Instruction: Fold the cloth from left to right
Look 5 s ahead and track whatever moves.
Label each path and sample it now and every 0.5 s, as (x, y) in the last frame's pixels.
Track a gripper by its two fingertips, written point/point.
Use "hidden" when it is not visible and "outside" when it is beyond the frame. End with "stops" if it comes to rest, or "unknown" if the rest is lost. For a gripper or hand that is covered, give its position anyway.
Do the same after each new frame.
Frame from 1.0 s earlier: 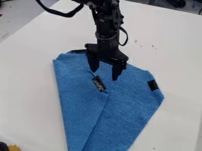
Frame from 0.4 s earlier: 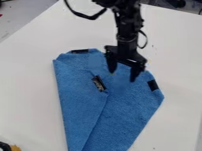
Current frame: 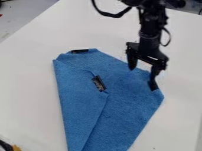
black robot gripper: (132, 70)/(152, 80) (140, 72)/(162, 82) (147, 75)/(169, 84) (150, 80)/(170, 86) (153, 84)/(171, 88) (155, 87)/(172, 89) (155, 87)/(177, 90) (153, 87)/(175, 90) (151, 88)/(170, 90) (151, 89)/(161, 87) (146, 88)/(151, 86)

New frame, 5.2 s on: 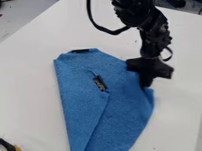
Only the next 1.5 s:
blue cloth: (103, 99) (92, 101) (89, 101) (88, 102)
black robot gripper: (143, 87)/(148, 86) (104, 80)/(109, 78) (83, 88)/(89, 87) (64, 78)/(82, 83)

